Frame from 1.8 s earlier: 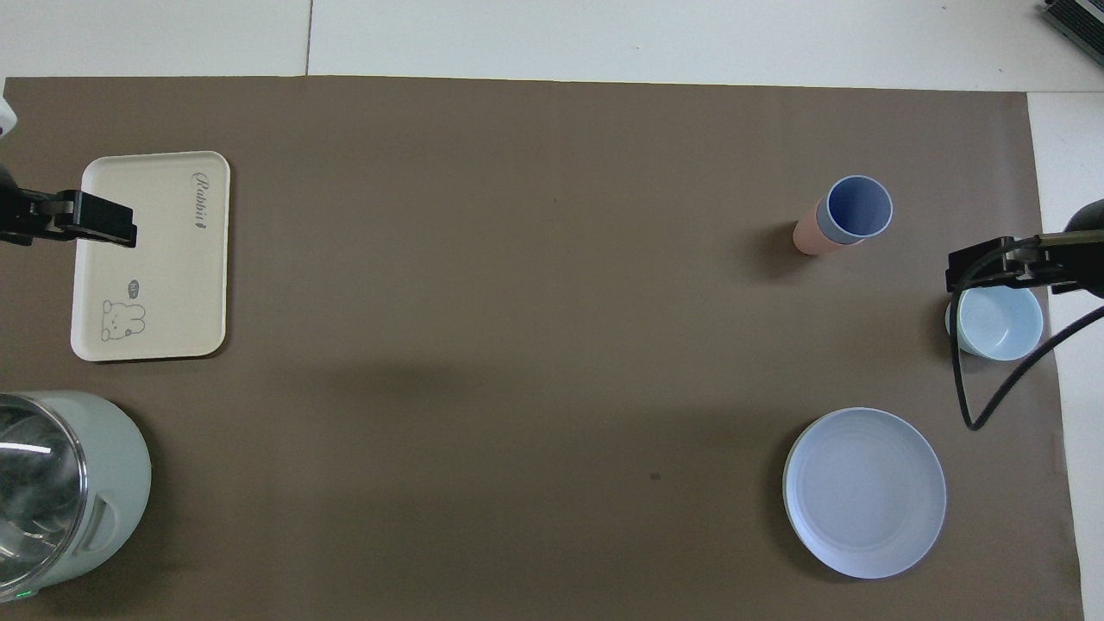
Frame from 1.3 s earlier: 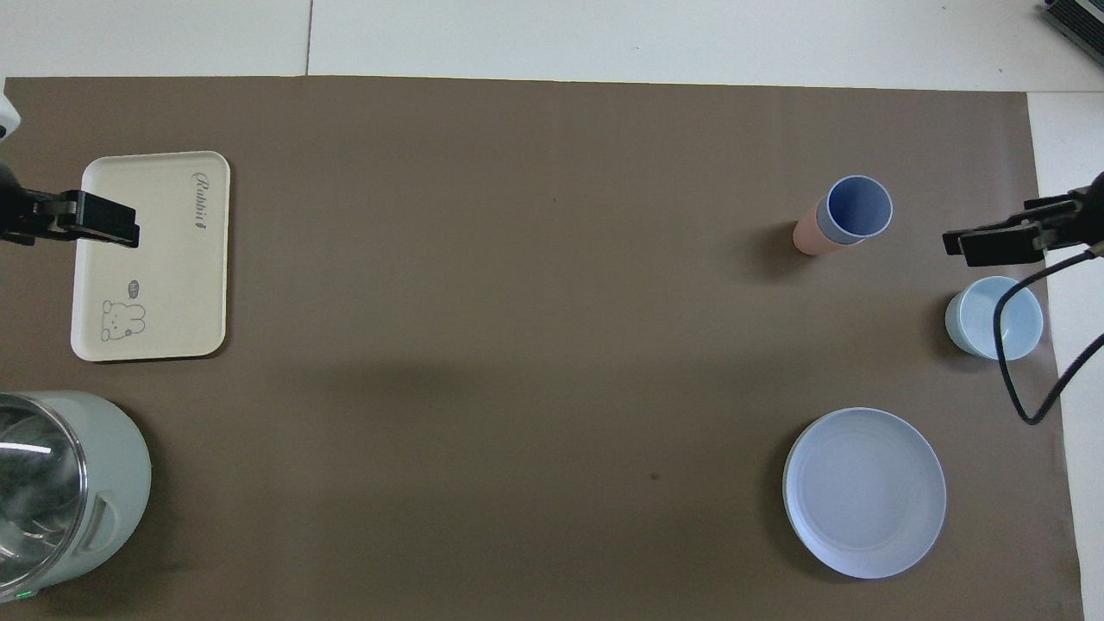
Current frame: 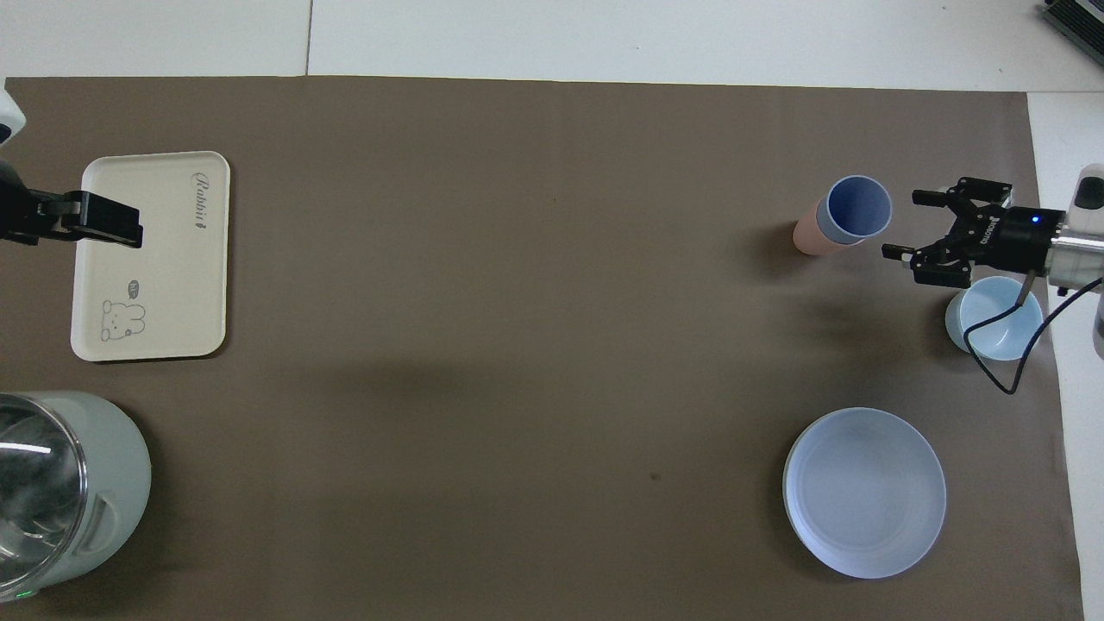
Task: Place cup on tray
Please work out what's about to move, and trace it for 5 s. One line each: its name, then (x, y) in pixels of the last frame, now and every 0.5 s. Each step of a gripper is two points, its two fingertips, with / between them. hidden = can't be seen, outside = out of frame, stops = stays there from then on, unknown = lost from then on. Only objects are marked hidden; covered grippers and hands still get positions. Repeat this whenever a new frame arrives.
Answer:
blue cup: (849, 212) (849, 212) (849, 212) (844, 210) (840, 205) (836, 194) (816, 175) (704, 181) (631, 203) (613, 208) (589, 191)
pink cup: (826, 226) (826, 226) (826, 226) (825, 224) (827, 219) (829, 210) (824, 196) (725, 201) (661, 216) (644, 220) (644, 219)
robot's left gripper: (130, 235)/(31, 233) (129, 235)/(31, 233) (129, 235)/(31, 233) (131, 234)/(33, 233) (140, 234)/(45, 233) (174, 227)/(89, 230) (285, 206)/(217, 218) (485, 159)/(434, 200) (592, 179)/(540, 215) (603, 215)/(579, 229) (575, 215)/(568, 218)
robot's right gripper: (912, 197)/(884, 247) (874, 208)/(848, 259) (851, 196)/(822, 246) (839, 192)/(807, 241) (824, 194)/(797, 235) (834, 182)/(806, 226) (821, 170)/(791, 222) (722, 170)/(690, 228) (658, 190)/(628, 252) (652, 191)/(622, 254) (649, 191)/(620, 255)

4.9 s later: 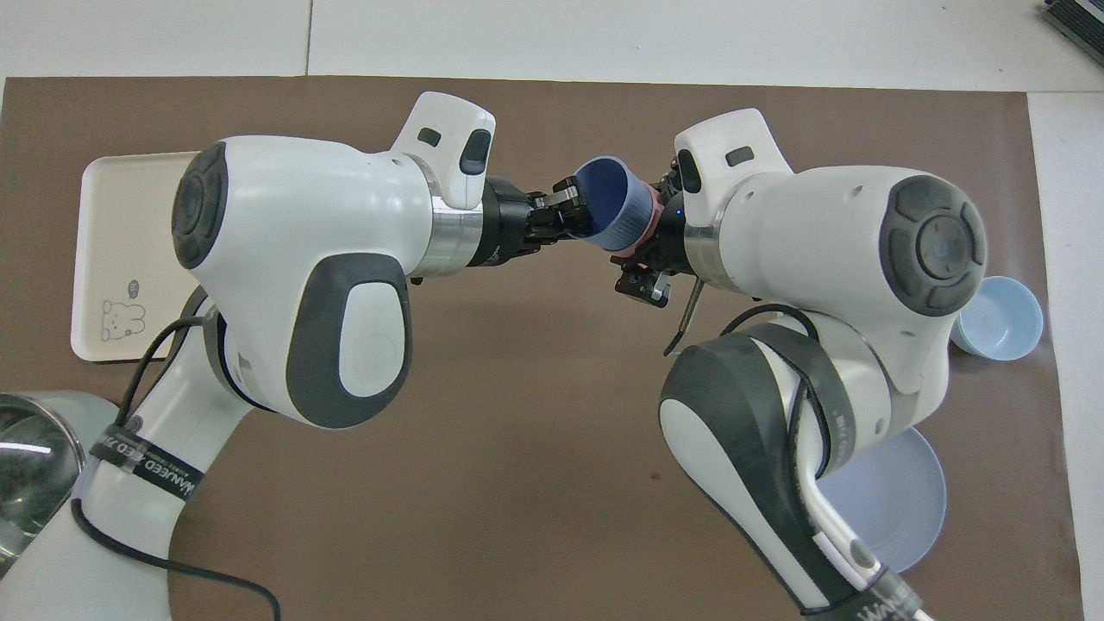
blue cup: (616, 205) (460, 121) (235, 132) (112, 206) (126, 215) (140, 224) (152, 231) stops
pink cup: (645, 219) (638, 217) (714, 183) (835, 152) (829, 172) (824, 192) (819, 210) (814, 215) stops
robot's left gripper: (584, 218)/(577, 222) (424, 130)/(420, 134) (191, 134)/(186, 135) (72, 206)/(67, 207) (115, 227)/(108, 229) (117, 204)/(62, 213) (167, 199)/(82, 199) (148, 235)/(48, 234) (154, 246)/(58, 246) (162, 263)/(71, 268) (156, 274)/(65, 279)
robot's right gripper: (651, 191)/(622, 254) (652, 189)/(623, 253) (721, 158)/(683, 215) (830, 132)/(795, 181) (821, 158)/(791, 199) (818, 180)/(793, 221) (813, 185)/(787, 228) (815, 188)/(785, 238) (828, 178)/(798, 231) (888, 159)/(855, 222) (924, 191)/(882, 250)

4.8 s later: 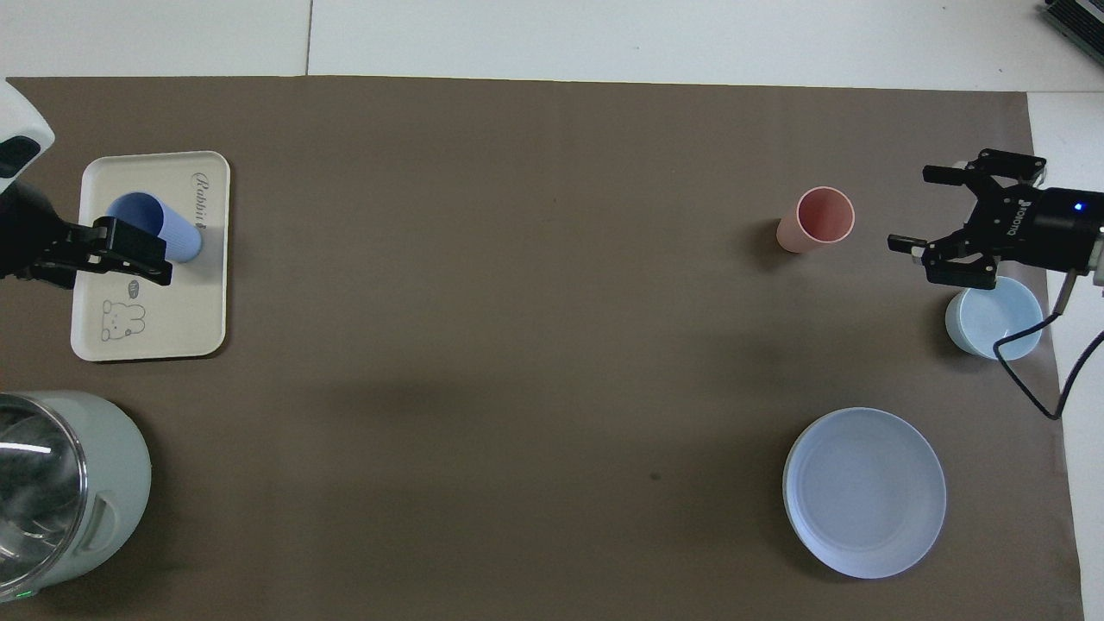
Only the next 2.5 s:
robot's left gripper: (160, 274)/(69, 278) (144, 273)/(52, 280) (145, 274)/(53, 281) (145, 273)/(53, 280) (136, 265)/(42, 271) (129, 264)/(32, 268)
robot's right gripper: (924, 175)/(890, 238) (922, 207)/(864, 256) (933, 265)/(851, 282) (1003, 311)/(906, 305) (1008, 309)/(913, 301) (1046, 307)/(949, 295)

